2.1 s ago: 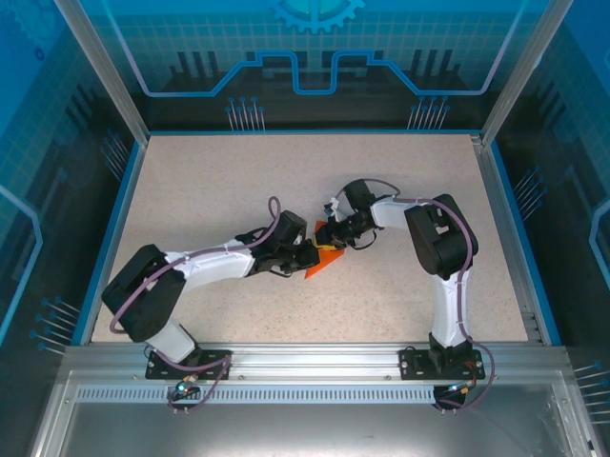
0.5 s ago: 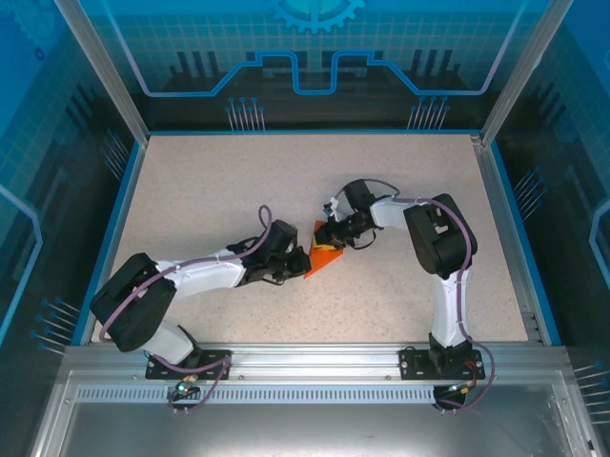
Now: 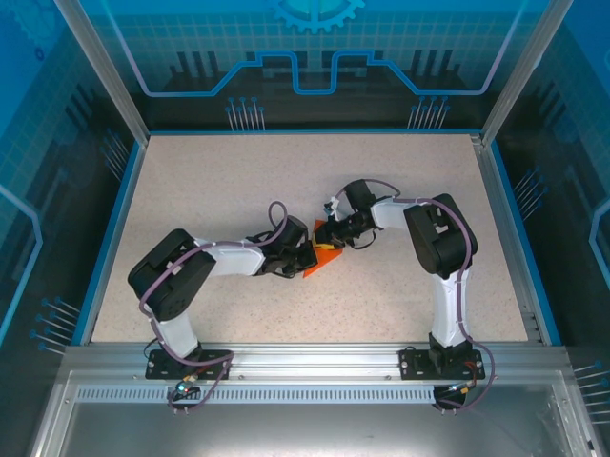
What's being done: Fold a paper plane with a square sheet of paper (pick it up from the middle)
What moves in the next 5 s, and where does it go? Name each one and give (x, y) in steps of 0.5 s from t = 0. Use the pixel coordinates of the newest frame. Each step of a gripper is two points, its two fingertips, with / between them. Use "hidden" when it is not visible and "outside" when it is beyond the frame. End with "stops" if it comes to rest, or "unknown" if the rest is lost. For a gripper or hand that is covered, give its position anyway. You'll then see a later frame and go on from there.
robot's left gripper: (313, 262)/(314, 262) (311, 262)/(311, 261) (311, 261)/(311, 261) (311, 262)/(311, 262) (311, 262)/(311, 262) (310, 264)/(310, 264) (304, 270)/(304, 270) stops
robot's right gripper: (314, 245)/(317, 247) (318, 240)/(321, 241) (321, 232)/(323, 232) (319, 241)/(321, 241) (329, 229)/(331, 230) (342, 217)/(344, 218) (320, 235)/(322, 235) (309, 260)/(310, 260) (316, 252)/(317, 252) (334, 231)/(336, 232) (333, 223)/(336, 224)

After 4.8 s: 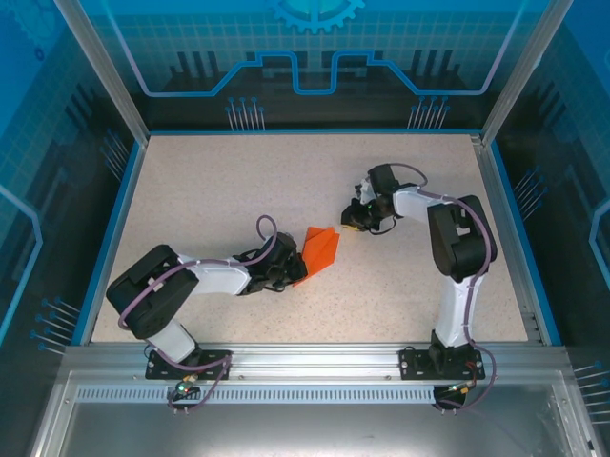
robot's left gripper: (303, 272)/(303, 272) (303, 274)/(303, 274) (305, 288)/(309, 287) (290, 279)/(301, 276) (279, 274)/(299, 267) (278, 262)/(298, 252) (282, 251)/(306, 236) (287, 236)/(313, 216) (278, 234)/(305, 215) (308, 243)/(320, 237) (317, 243)/(323, 241)
robot's right gripper: (342, 224)/(344, 226) (317, 243)/(319, 244) (318, 252)/(321, 253) (317, 253)/(321, 253) (317, 250)/(322, 251) (323, 249)/(328, 250) (327, 248)/(333, 248) (320, 242)/(327, 243) (321, 244)/(328, 245) (330, 252)/(337, 254) (332, 254)/(339, 256)

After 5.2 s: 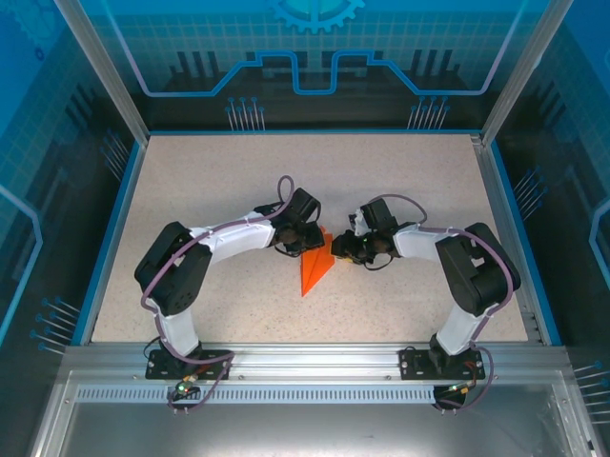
robot's left gripper: (313, 246)/(319, 244) (307, 253)/(312, 252) (306, 256)/(311, 254) (306, 255)/(314, 253) (306, 257)/(312, 256) (305, 259)/(310, 258) (304, 259)/(309, 258) (304, 258)/(308, 257) stops
robot's right gripper: (331, 253)/(338, 256) (331, 254)/(338, 257) (330, 253)/(338, 257) (328, 253)/(336, 257) (327, 255)/(335, 259) (328, 256)/(337, 260) (322, 257)/(330, 261) (319, 258)/(329, 264) (313, 259)/(322, 265) (314, 255)/(320, 258) (310, 252)/(314, 254)

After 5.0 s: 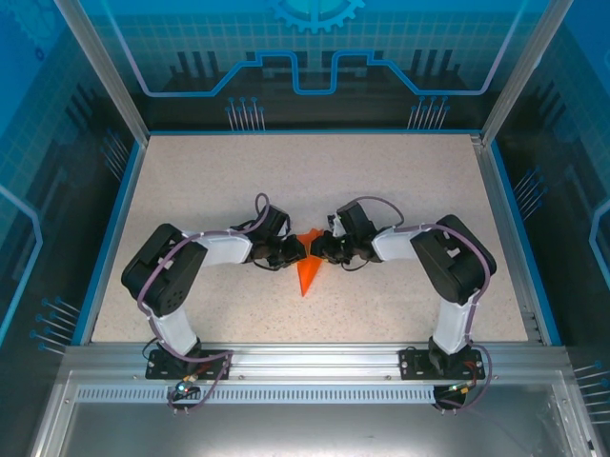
orange folded paper: (309, 257) (310, 253) (326, 242) (346, 249) (310, 264) (307, 261) (310, 262) (313, 265) stops
robot's left gripper: (301, 258)/(304, 257) (299, 256)/(302, 254) (279, 249)/(286, 245) (255, 252)/(264, 248) (237, 257)/(249, 250) (254, 262)/(267, 256) (269, 259)/(280, 253) (278, 260)/(290, 254) (282, 259)/(293, 253) stops
robot's right gripper: (310, 253)/(315, 255) (309, 251)/(310, 252) (328, 230)/(329, 229) (344, 234)/(346, 233) (294, 261)/(313, 253) (317, 238)/(333, 240) (308, 242)/(313, 244) (324, 251)/(326, 252) (332, 244)/(336, 245) (315, 275)/(317, 275) (324, 274)/(326, 275)

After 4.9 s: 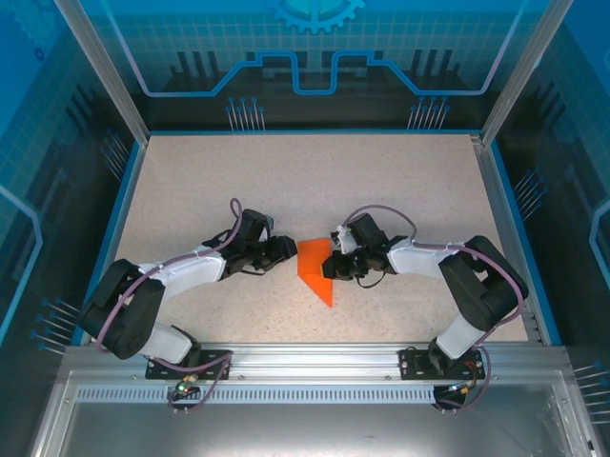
robot's left gripper: (284, 257)/(295, 251) (289, 259)/(300, 253) (296, 269)/(309, 262) (299, 269)/(309, 263) (308, 268)/(314, 264) (312, 264)/(314, 262) (311, 266)/(318, 263) (313, 261)/(320, 257) (317, 259)/(317, 259) stops
robot's right gripper: (322, 274)/(323, 274) (327, 277)/(328, 277) (326, 276)/(328, 277) (327, 276)/(328, 277) (326, 276)/(328, 277) (331, 274)/(334, 274) (332, 279)/(335, 279) (333, 279)/(335, 279) (336, 277)/(339, 277) (324, 288)/(334, 281) (319, 291)/(330, 283)

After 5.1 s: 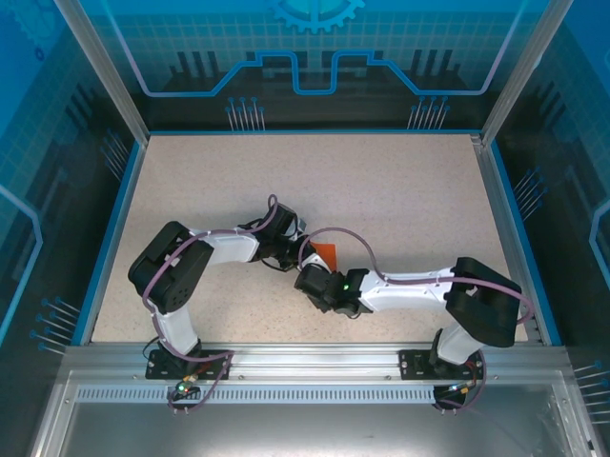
robot's left gripper: (317, 262)/(317, 262) (317, 262)/(317, 262) (318, 262)/(318, 262) (316, 262)/(317, 262) (316, 262)/(316, 261) (312, 262)/(318, 258) (302, 255)/(316, 249) (302, 254)/(317, 247) (302, 256)/(315, 249) (309, 253)/(318, 248) (327, 258)/(335, 254)
robot's right gripper: (319, 291)/(330, 283) (322, 289)/(329, 283) (325, 287)/(329, 284) (327, 287)/(328, 286) (325, 287)/(329, 284) (328, 287)/(328, 287) (333, 285)/(333, 285) (333, 282)/(333, 282) (329, 280)/(330, 280) (336, 276)/(336, 276) (337, 278)/(337, 278)

